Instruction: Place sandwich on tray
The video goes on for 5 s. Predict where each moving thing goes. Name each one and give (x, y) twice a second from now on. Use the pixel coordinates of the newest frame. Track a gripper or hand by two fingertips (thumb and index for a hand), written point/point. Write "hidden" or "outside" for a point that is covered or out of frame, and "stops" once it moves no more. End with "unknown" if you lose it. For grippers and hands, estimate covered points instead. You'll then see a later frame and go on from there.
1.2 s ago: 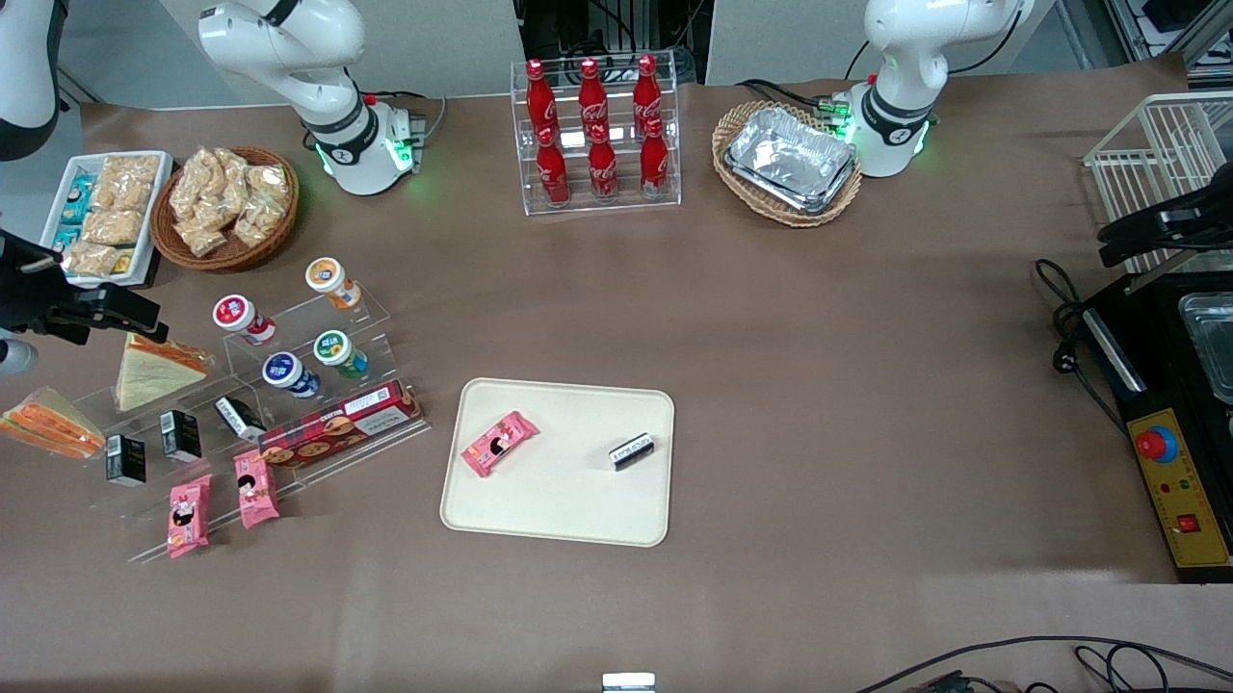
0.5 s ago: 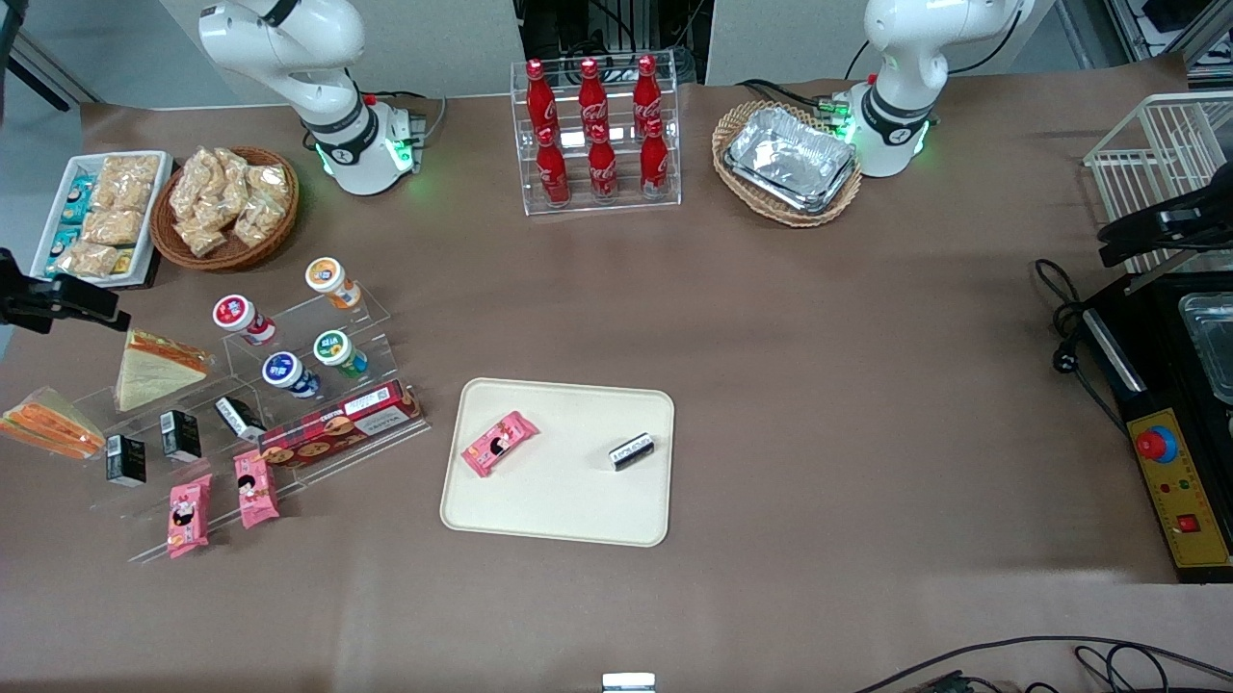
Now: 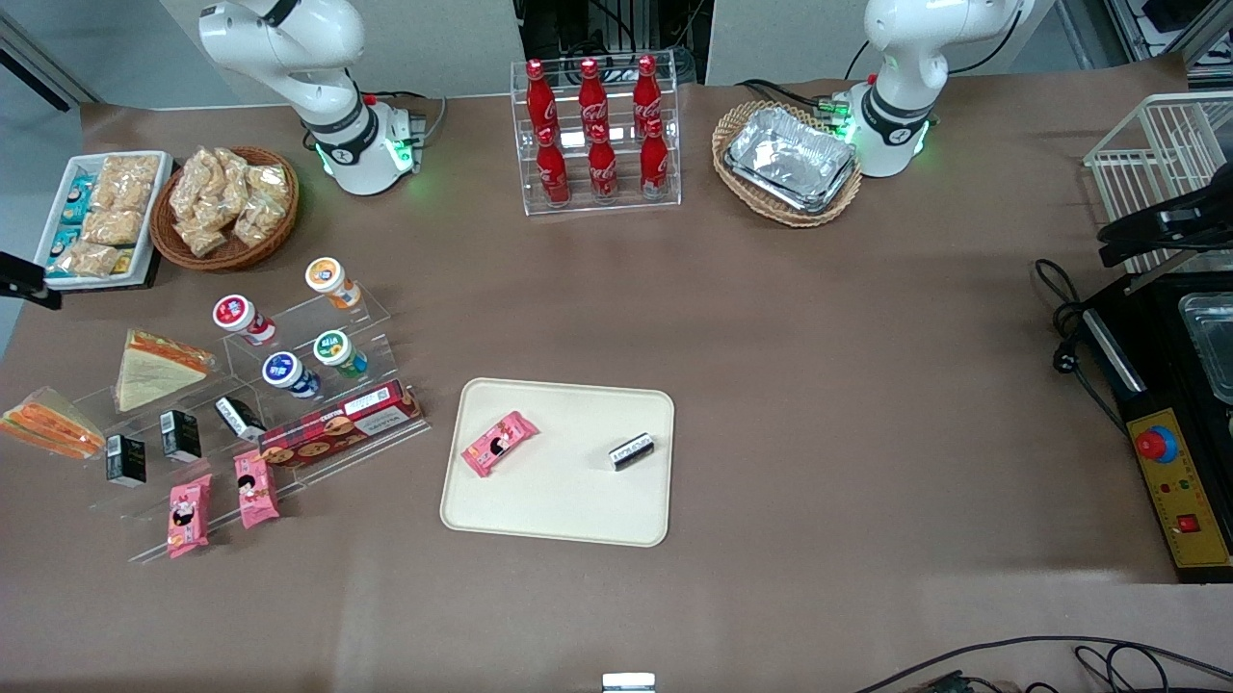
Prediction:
wrapped triangular sandwich with orange filling: (50, 423) (50, 423) (50, 423) (50, 423) (50, 423) (50, 423) (50, 423) (47, 422) (37, 418) (106, 432) (321, 451)
black robot gripper: (60, 304)/(48, 285) (11, 310)/(3, 298) outside outside (23, 386)/(12, 355) (45, 398)/(33, 373) (59, 404)/(42, 380) (51, 412)/(27, 391) (26, 410)/(8, 391) (100, 427)/(83, 404) (301, 454)/(314, 426)
human hand: outside outside outside outside outside outside outside (57, 131)/(91, 120) (93, 112)/(111, 123) outside outside

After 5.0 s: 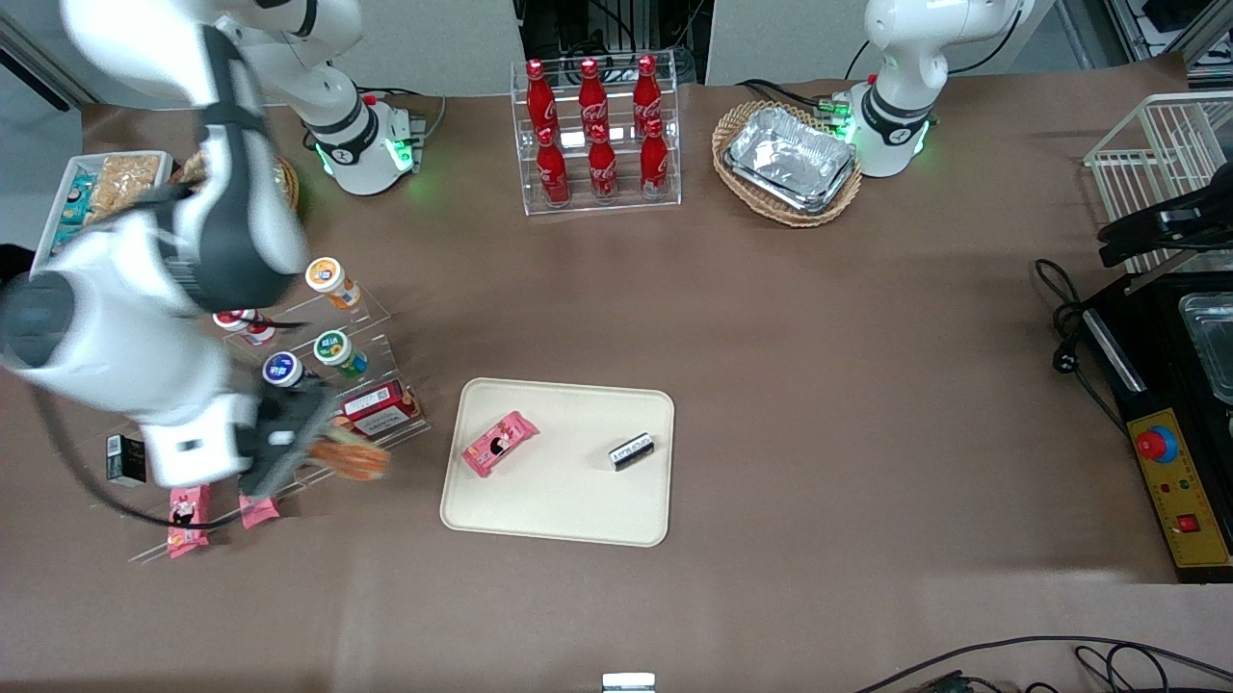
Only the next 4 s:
wrapped triangular sandwich with orange filling: (337, 452) (496, 471) (537, 485) (540, 499) stops
black robot gripper: (316, 456)/(331, 427) (493, 483)/(512, 456) (531, 493)/(548, 470) (529, 504)/(546, 484) (523, 519)/(544, 487) (490, 478)/(506, 440) (438, 402)/(443, 366) (386, 326)/(380, 292) (269, 293)/(261, 262)

